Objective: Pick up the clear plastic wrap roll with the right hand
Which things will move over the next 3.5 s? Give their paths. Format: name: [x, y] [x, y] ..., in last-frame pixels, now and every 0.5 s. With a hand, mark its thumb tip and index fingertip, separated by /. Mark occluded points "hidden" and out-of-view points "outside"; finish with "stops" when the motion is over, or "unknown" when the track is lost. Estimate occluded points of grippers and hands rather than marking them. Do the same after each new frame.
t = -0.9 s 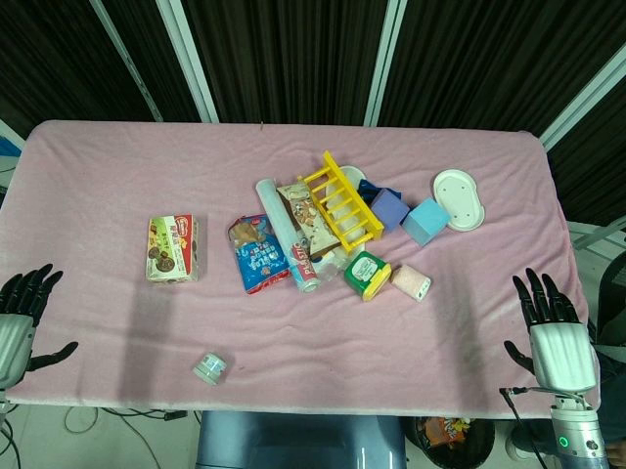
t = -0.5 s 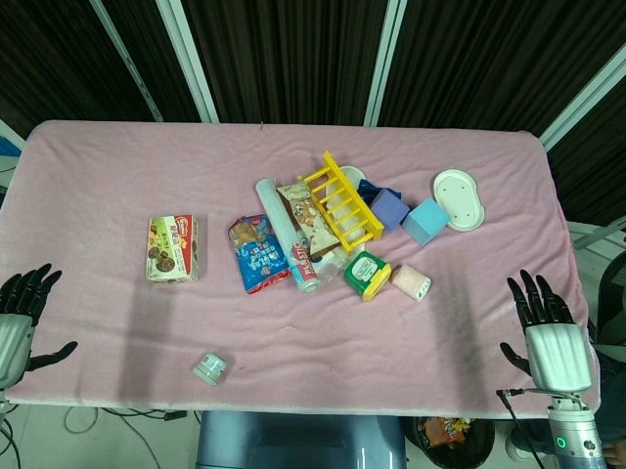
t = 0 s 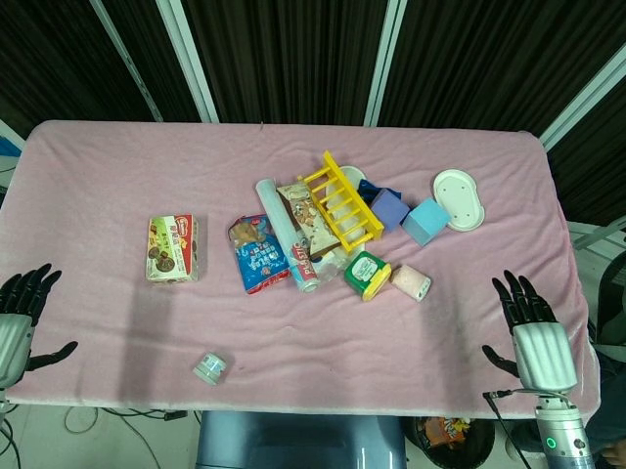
clear plastic wrap roll: [287, 235] [287, 235] [287, 235] [287, 235] [287, 235] [281, 238] [292, 215] [365, 237]
right robot hand: [483, 347]/[493, 278] [395, 326]/[394, 254] [312, 302]/[300, 235] [282, 283]/[267, 221] [300, 280]/[291, 228] [297, 272]/[292, 231] [308, 253]/[308, 210] [382, 286]/[387, 242]

